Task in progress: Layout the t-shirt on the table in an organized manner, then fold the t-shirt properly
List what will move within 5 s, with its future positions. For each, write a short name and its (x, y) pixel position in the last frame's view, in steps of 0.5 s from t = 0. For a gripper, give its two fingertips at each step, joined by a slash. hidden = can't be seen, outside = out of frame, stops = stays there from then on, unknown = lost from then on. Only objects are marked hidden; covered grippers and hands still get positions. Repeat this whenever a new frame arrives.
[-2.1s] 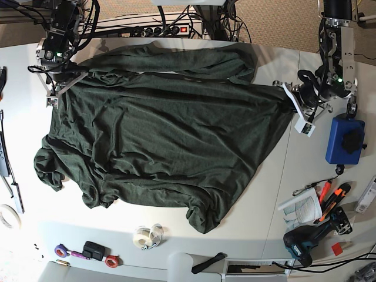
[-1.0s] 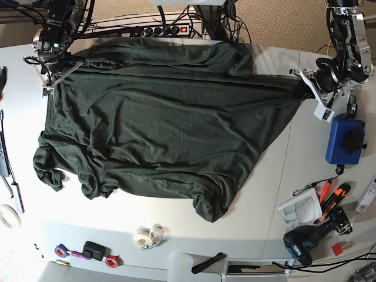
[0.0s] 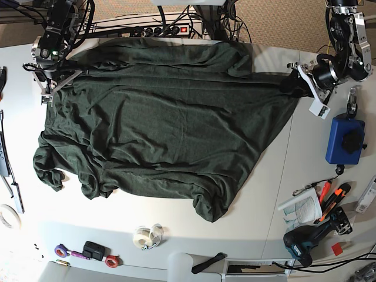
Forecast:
robot's left gripper: (292, 95)/(283, 92) (282, 114)/(275, 109) (288, 143)/(279, 138) (286, 134)/(277, 129) (281, 133)/(272, 128) stops
robot's right gripper: (71, 75)/(59, 73) (70, 97)/(57, 96) (60, 148)/(46, 145) (84, 178)/(66, 173) (107, 179)/(88, 176) (99, 174)/(94, 173) (97, 184)/(92, 183) (97, 179)/(84, 177) (91, 187)/(85, 186) (85, 208)/(84, 208) (83, 240)/(71, 237)

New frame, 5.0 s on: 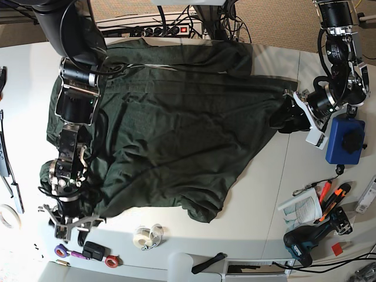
robot's left gripper: (281, 132)/(272, 127) (281, 130)/(272, 125) (281, 129)/(272, 124) (281, 130)/(272, 125) (280, 130)/(272, 125) (280, 130)/(272, 125) (280, 130)/(272, 125) (281, 130)/(272, 125) (280, 130)/(272, 125) (280, 122)/(272, 117) (281, 121)/(272, 116)
robot's right gripper: (83, 240)/(71, 237) (65, 220)/(62, 219) (36, 181)/(24, 172) (56, 184)/(46, 175) (58, 183)/(50, 177) (58, 178)/(45, 169) (61, 176)/(48, 166) (51, 188)/(51, 187) (49, 232)/(48, 231) outside (114, 266)/(102, 267)

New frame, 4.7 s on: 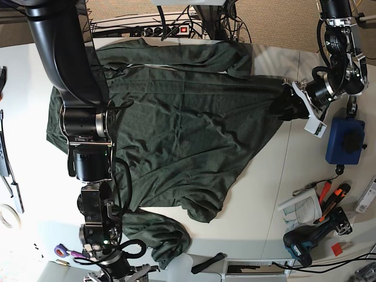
dark green long-sleeved t-shirt: (159, 132) (159, 132) (159, 132) (159, 132) (159, 132) (157, 131) (152, 129) (147, 127) stops
robot's left gripper: (280, 120)/(272, 115) (281, 122)/(272, 117) (278, 129)/(278, 129) (264, 143)/(263, 143) (221, 133)/(220, 132) stops
robot's right gripper: outside (89, 221)/(89, 221) (76, 169)/(76, 169) (69, 149)/(69, 149) (77, 147)/(77, 147) (60, 130)/(60, 130) (46, 110)/(46, 110) (36, 114)/(36, 114) (46, 160)/(37, 155) (82, 178)/(69, 175) (85, 188)/(85, 188)

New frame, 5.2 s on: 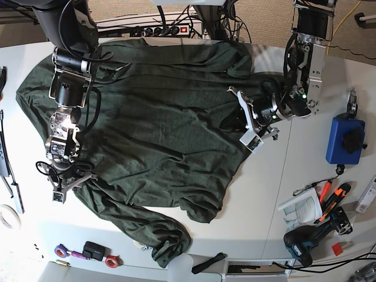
robot's left gripper: (224, 131)/(223, 130) (223, 131)/(223, 130) (223, 131)/(223, 130) (223, 131)/(223, 130) (223, 130)/(223, 129) (223, 130)/(223, 130) (223, 130)/(223, 130) (223, 130)/(223, 129) (223, 130)/(223, 130) (223, 130)/(223, 130) (215, 180)/(214, 180)
robot's right gripper: (78, 184)/(69, 182) (85, 184)/(75, 182) (86, 203)/(86, 203) (101, 196)/(89, 194) (65, 172)/(57, 168) (55, 164)/(55, 164) (56, 156)/(56, 156) (47, 153)/(46, 153) (48, 158)/(48, 158) (56, 154)/(56, 154) (57, 153)/(56, 153)

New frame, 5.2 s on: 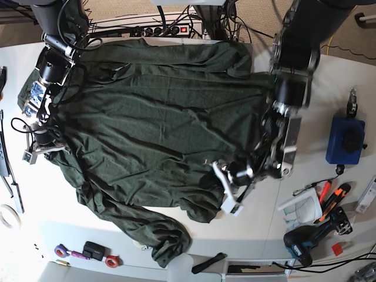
robot's left gripper: (203, 189)/(203, 189) (238, 215)/(228, 215) (231, 204)/(219, 203) (230, 200)/(219, 199) (205, 204)/(204, 204) (188, 192)/(187, 192) (162, 149)/(161, 148) (182, 184)/(171, 175) (208, 183)/(197, 176) (197, 187)/(185, 179) (181, 183)/(176, 178)

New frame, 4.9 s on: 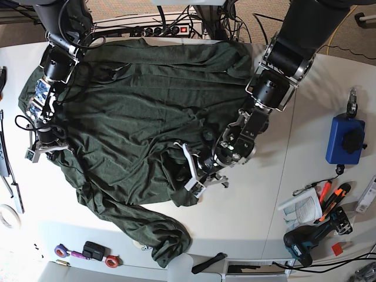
robot's left gripper: (181, 182)/(179, 180) (200, 192)/(188, 180) (189, 193)/(176, 181) (190, 190)/(177, 179) (191, 196)/(178, 185) (187, 192)/(187, 192) (214, 231)/(213, 230) (246, 237)/(232, 229) (234, 181)/(233, 180) (220, 173)/(219, 172) (221, 180)/(220, 180)

